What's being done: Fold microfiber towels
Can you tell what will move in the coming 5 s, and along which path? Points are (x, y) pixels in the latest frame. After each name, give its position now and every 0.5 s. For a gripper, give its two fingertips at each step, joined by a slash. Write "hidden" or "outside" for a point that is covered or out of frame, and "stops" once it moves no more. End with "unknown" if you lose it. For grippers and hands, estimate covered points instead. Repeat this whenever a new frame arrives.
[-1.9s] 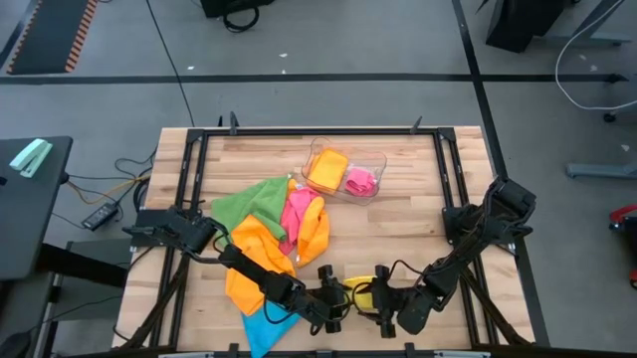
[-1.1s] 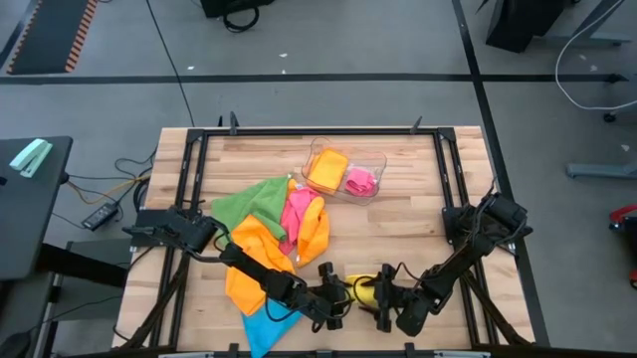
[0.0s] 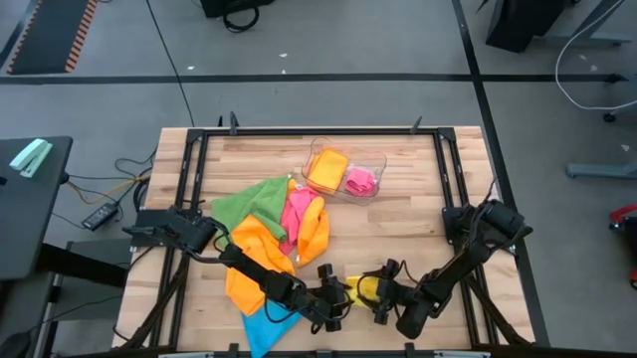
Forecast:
robot's right gripper: (360, 295)/(365, 273) (362, 290)/(367, 266) (370, 285)/(378, 264) (370, 287)/(377, 265) (370, 289)/(376, 267) (364, 297)/(369, 273) (363, 304)/(364, 283) (358, 300)/(361, 282) (361, 302)/(363, 284) (361, 295)/(365, 277) (363, 289)/(370, 274)

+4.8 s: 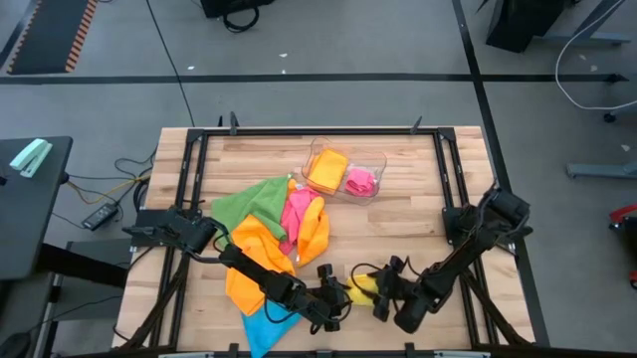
robot's left gripper: (350, 289)/(352, 301) (350, 289)/(352, 301) (350, 290)/(351, 302) (349, 294)/(348, 306) (359, 287)/(356, 302) (364, 271)/(366, 283) (363, 269)/(365, 280) (362, 269)/(364, 280) (362, 269)/(364, 279) (364, 271)/(365, 282) (362, 276)/(363, 285)
robot's right gripper: (362, 290)/(368, 274) (367, 288)/(375, 272) (372, 288)/(378, 273) (373, 283)/(379, 268) (378, 279)/(383, 263) (387, 291)/(386, 271) (383, 301)/(378, 283) (380, 301)/(369, 282) (382, 288)/(372, 275) (378, 283)/(372, 274) (379, 280)/(377, 276)

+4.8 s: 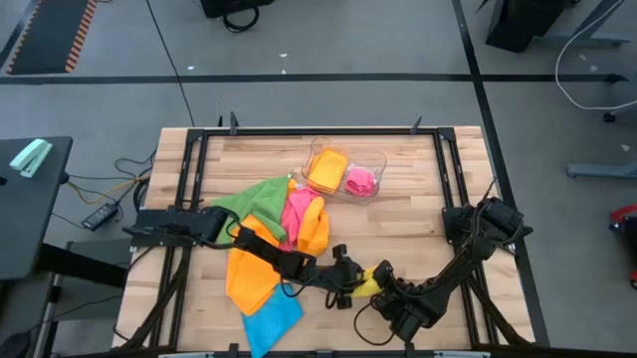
yellow microfiber towel: (369, 281) (375, 278) (374, 245) (370, 209) (359, 168) (344, 163) (329, 157) (320, 157) (320, 162) (321, 172) (324, 185)
robot's left gripper: (364, 273)/(365, 283) (354, 272)/(355, 279) (352, 278)/(352, 285) (352, 282)/(352, 289) (350, 270)/(350, 274) (320, 259)/(320, 260) (299, 245)/(299, 245) (289, 238)/(289, 239) (292, 231)/(292, 234) (299, 194)/(302, 207) (308, 180)/(315, 205)
robot's right gripper: (377, 281)/(373, 275) (386, 279)/(384, 274) (393, 269)/(393, 263) (377, 215)/(378, 210) (371, 170)/(372, 166) (349, 157)/(350, 152) (331, 156)/(331, 152) (329, 162)/(329, 158) (330, 161)/(329, 157) (333, 173)/(332, 168) (335, 188)/(333, 183)

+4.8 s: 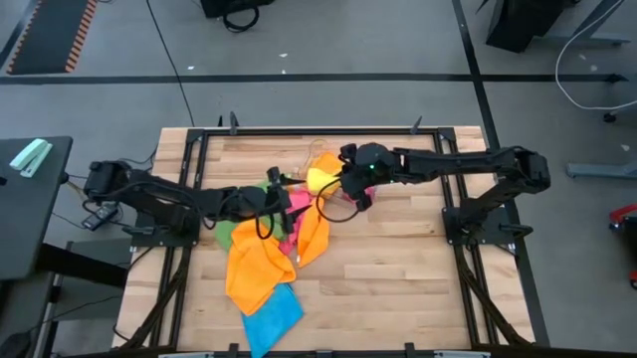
yellow microfiber towel: (323, 182) (324, 189) (324, 191) (323, 193) (321, 194) (323, 190) (328, 179) (333, 169) (332, 157) (329, 157) (327, 164)
robot's left gripper: (307, 183)/(313, 206) (313, 178)/(318, 205) (323, 181)/(328, 206) (320, 180)/(325, 201) (321, 185)/(324, 199) (323, 192)/(323, 195) (316, 175)/(317, 178) (325, 164)/(326, 167) (324, 153)/(324, 156) (323, 151)/(321, 154) (323, 157)/(321, 159)
robot's right gripper: (333, 184)/(331, 179) (335, 192)/(333, 186) (333, 194)/(331, 189) (331, 195)/(330, 190) (331, 196)/(330, 191) (336, 197)/(334, 185) (349, 177)/(350, 162) (358, 182)/(361, 168) (367, 178)/(371, 166) stops

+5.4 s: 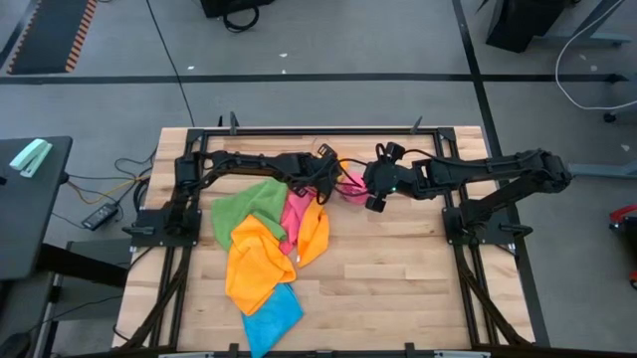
yellow microfiber towel: (327, 163) (332, 155) (331, 154) (328, 158) (324, 162) (322, 165) (320, 167) (318, 170) (317, 174) stops
clear plastic container: (342, 173) (342, 174) (340, 177) (336, 180) (333, 183) stops
folded orange towel: (326, 170) (325, 171) (322, 174) (318, 177) (314, 180) (312, 182) stops
folded pink towel: (353, 187) (353, 188) (352, 190) (349, 193) (346, 195) stops
robot's left gripper: (320, 167)/(319, 169) (328, 155)/(326, 157) (328, 144)/(327, 146) (323, 153)/(321, 156) (321, 158)/(319, 161) (316, 161)/(313, 163) (314, 164)/(311, 165) (316, 161)/(308, 166) (312, 167)/(302, 177) (313, 170)/(310, 180) (339, 184)/(340, 192)
robot's right gripper: (362, 178)/(367, 165) (362, 178)/(367, 165) (362, 178)/(367, 165) (362, 180)/(366, 167) (361, 180)/(366, 167) (362, 180)/(366, 167) (362, 180)/(366, 167) (361, 179)/(366, 167) (361, 179)/(366, 166) (357, 185)/(360, 172) (375, 175)/(378, 162)

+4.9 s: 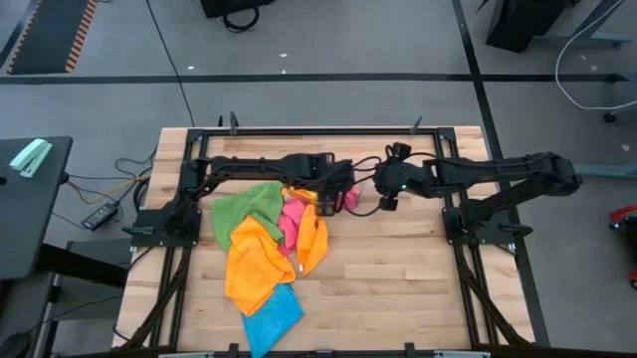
robot's left gripper: (334, 185)/(334, 193) (344, 177)/(347, 192) (339, 175)/(341, 187) (335, 181)/(336, 182) (325, 178)/(325, 178) (320, 172)/(320, 173) (309, 174)/(311, 176) (303, 172)/(310, 182) (301, 167)/(308, 178) (314, 162)/(318, 171) (316, 173)/(318, 179)
robot's right gripper: (373, 177)/(376, 164) (381, 177)/(384, 164) (380, 178)/(384, 166) (380, 178)/(384, 166) (379, 180)/(383, 167) (381, 187)/(386, 175) (380, 194)/(384, 182) stops

